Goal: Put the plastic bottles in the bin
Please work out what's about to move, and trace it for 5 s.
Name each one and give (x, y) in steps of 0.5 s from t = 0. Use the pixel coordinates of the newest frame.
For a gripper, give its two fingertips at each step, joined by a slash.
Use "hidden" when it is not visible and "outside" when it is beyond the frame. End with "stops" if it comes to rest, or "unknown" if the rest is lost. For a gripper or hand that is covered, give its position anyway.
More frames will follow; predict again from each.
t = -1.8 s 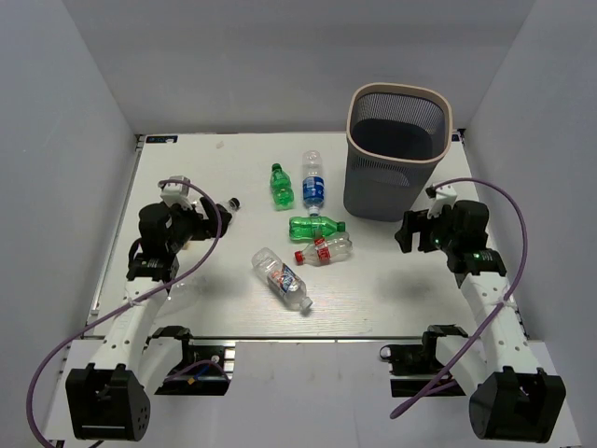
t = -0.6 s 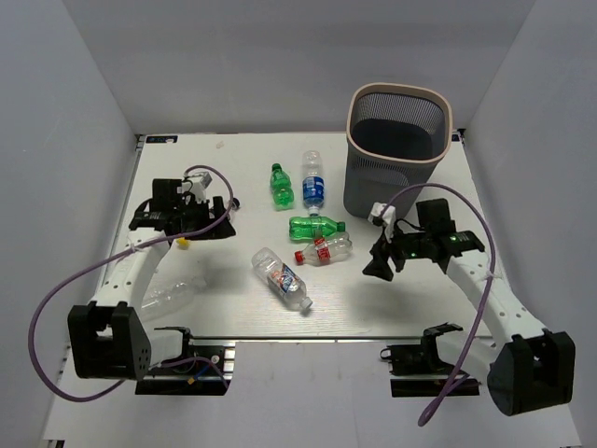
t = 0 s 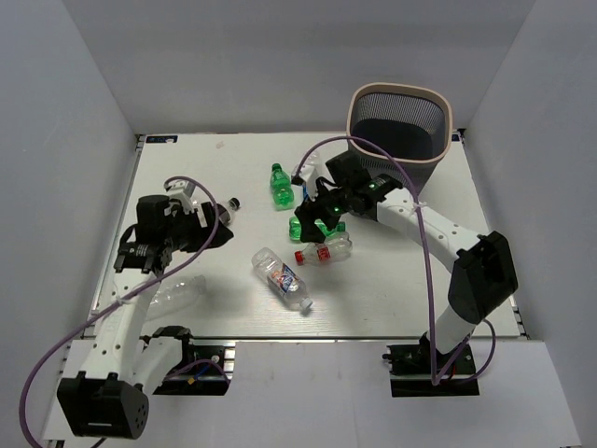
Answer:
red-capped clear bottle: (324, 250) (324, 250) (322, 252) (319, 254) (305, 201) (346, 117) (370, 148) (368, 174) stops
clear bottle with blue-orange label: (282, 279) (282, 279) (282, 279) (282, 279) (282, 279) (283, 279) (286, 278) (293, 272) (329, 204) (376, 123) (390, 143)
robot's left gripper: (209, 237)/(232, 233) (218, 253)/(238, 237) (221, 252)/(238, 230) (232, 254)/(252, 234) (244, 263)/(270, 251) (255, 268)/(280, 252) (271, 278)/(298, 264) (278, 284)/(298, 277) (314, 210)/(338, 206) (373, 106)/(398, 104) (366, 102)/(400, 100)
robot's right gripper: (302, 238)/(313, 218) (332, 257)/(328, 232) (335, 261)/(325, 238) (336, 256)/(330, 238) (313, 215)/(310, 193) (342, 124)/(361, 108) (379, 126)/(408, 114) (391, 153)/(416, 145) (382, 215)/(382, 215) (378, 265)/(378, 265) (373, 289)/(376, 257)

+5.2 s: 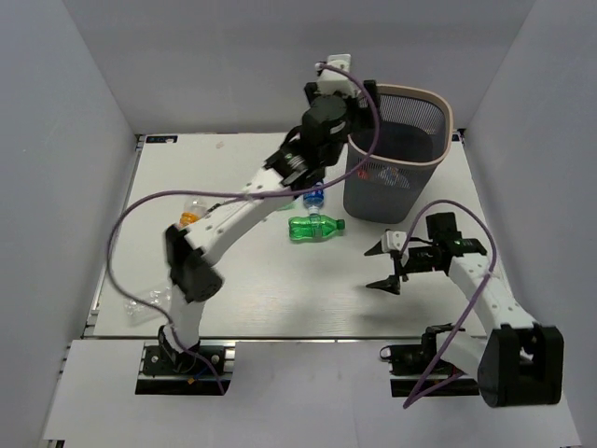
larger green bottle: (316, 228) (316, 228) (316, 230) (318, 240) (322, 244) (333, 198) (361, 136) (379, 154) (374, 168) stops
robot's left gripper: (339, 97)/(377, 97) (202, 242)/(236, 228) (203, 258)/(238, 250) (215, 246)/(251, 245) (218, 247)/(253, 249) (218, 250)/(247, 250) (233, 242)/(264, 248) (228, 254)/(261, 256) (213, 270)/(242, 250) (186, 284)/(209, 260) (194, 195)/(228, 180)
robot's right gripper: (365, 284)/(364, 254) (327, 244)/(325, 217) (313, 238)/(312, 216) (318, 248)/(314, 226) (330, 268)/(326, 249) (334, 224)/(335, 198) (357, 144)/(377, 126) (376, 131)/(404, 115) (383, 150)/(407, 134) (372, 185)/(383, 168) (336, 250)/(327, 224)

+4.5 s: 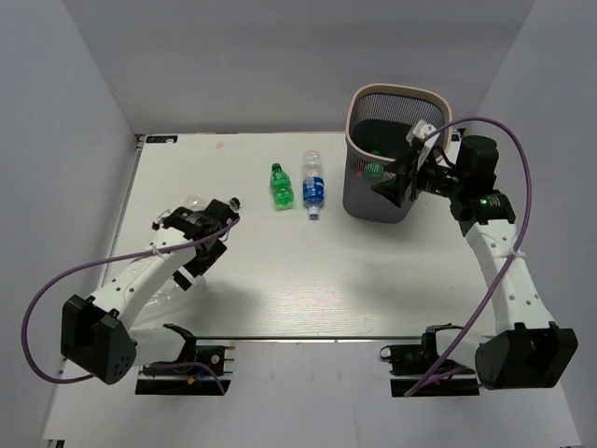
unlabelled clear bottle: (166, 299) (166, 299) (166, 299) (165, 299) (162, 301) (161, 301) (163, 304) (164, 303) (185, 294) (239, 250) (303, 184)
robot's left gripper: (186, 284)/(209, 260) (194, 195)/(228, 180) (190, 174)/(224, 159) (194, 171)/(228, 156) (195, 177)/(228, 162) (198, 183)/(231, 169) (203, 187)/(235, 173) (203, 192)/(235, 177) (206, 194)/(237, 179) (208, 177)/(240, 163) (200, 140)/(230, 127)
robot's right gripper: (372, 186)/(383, 168) (336, 250)/(327, 224) (273, 296)/(268, 272) (216, 292)/(214, 266) (203, 297)/(200, 270) (201, 298)/(197, 272) (200, 299)/(195, 273) (199, 297)/(196, 286) (213, 299)/(210, 288) (285, 257)/(284, 244) (348, 205)/(354, 193)

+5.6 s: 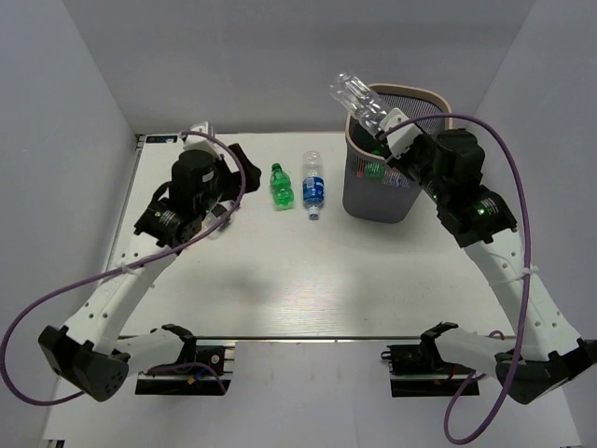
unlabelled clear bottle: (363, 105) (384, 123) (399, 145) (400, 147) (400, 147) (400, 147) (395, 149) (387, 152) stops
small green bottle: (281, 187) (281, 186) (281, 185) (281, 184) (291, 137) (346, 78) (393, 125) (406, 169) stops
robot's left gripper: (227, 178)/(258, 170) (257, 177)/(287, 172) (264, 181)/(292, 176) (268, 195)/(294, 192) (278, 164)/(298, 161) (352, 63)/(367, 68) (380, 99)/(398, 102) (295, 103)/(326, 100) (194, 215)/(229, 207) (192, 239)/(226, 230) (198, 241)/(232, 234)
robot's right gripper: (399, 147)/(410, 136) (409, 147)/(441, 123) (406, 168)/(406, 168) (376, 221)/(393, 195) (365, 245)/(371, 229) (371, 271)/(371, 271) (365, 277)/(375, 251) (343, 242)/(346, 238) (283, 212)/(302, 196) (297, 195)/(322, 185) (305, 193)/(328, 185)

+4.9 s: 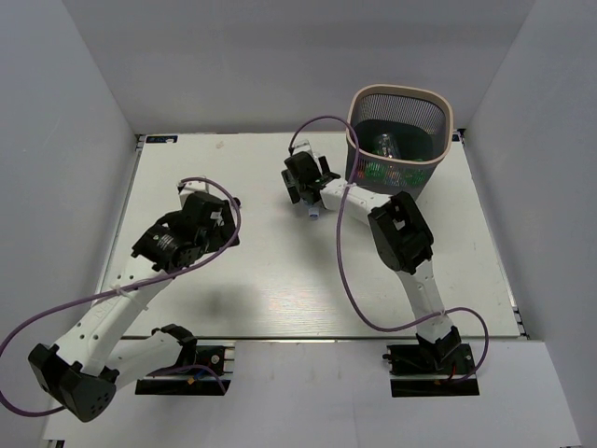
blue-labelled water bottle: (313, 184) (302, 179) (298, 139) (358, 91) (373, 155) (374, 160) (374, 160) (374, 160) (374, 160) (378, 165) (378, 165)
black-capped clear bottle: (219, 217) hidden hidden hidden (222, 217) (237, 209) (267, 176) (334, 85) (380, 127) (364, 155) (364, 155)
robot's left gripper: (197, 241)/(231, 234) (200, 236)/(234, 232) (200, 227)/(234, 229) (204, 213)/(233, 221) (207, 201)/(233, 213) (223, 209)/(240, 218) (265, 169)/(284, 176) (331, 81)/(343, 91) (371, 103)/(383, 110) (304, 93)/(311, 94) (185, 222)/(217, 217)
robot's right gripper: (302, 192)/(326, 183) (298, 197)/(305, 194) (286, 146)/(297, 138) (358, 95)/(375, 90) (380, 145)/(413, 132) (387, 170)/(419, 158) (404, 182)/(404, 182) (390, 223)/(390, 223) (376, 260)/(383, 249) (374, 257)/(374, 257) (365, 267)/(377, 256)

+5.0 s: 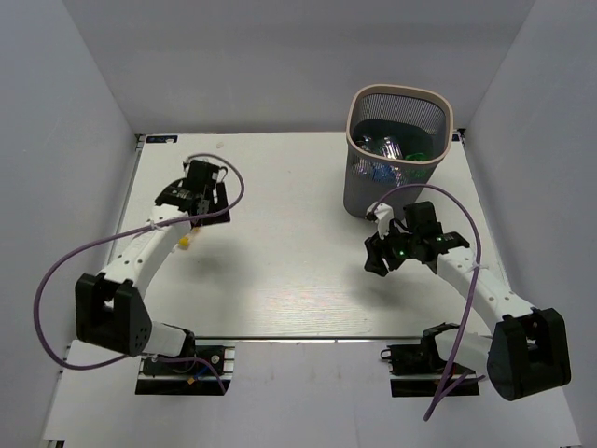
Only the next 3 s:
yellow-capped bottle with orange label: (194, 223) (192, 218) (205, 200) (279, 109) (351, 97) (380, 138) (384, 168)
robot's left gripper: (185, 222)/(217, 218) (174, 226)/(204, 224) (193, 221)/(206, 221) (275, 122)/(284, 124) (363, 99)/(365, 103) (383, 112)/(392, 117) (326, 98)/(352, 102)
robot's right gripper: (365, 267)/(377, 256) (366, 267)/(381, 254) (374, 262)/(377, 259) (376, 264)/(376, 264) (380, 262)/(380, 262) (378, 262)/(387, 255) (376, 261)/(389, 251)

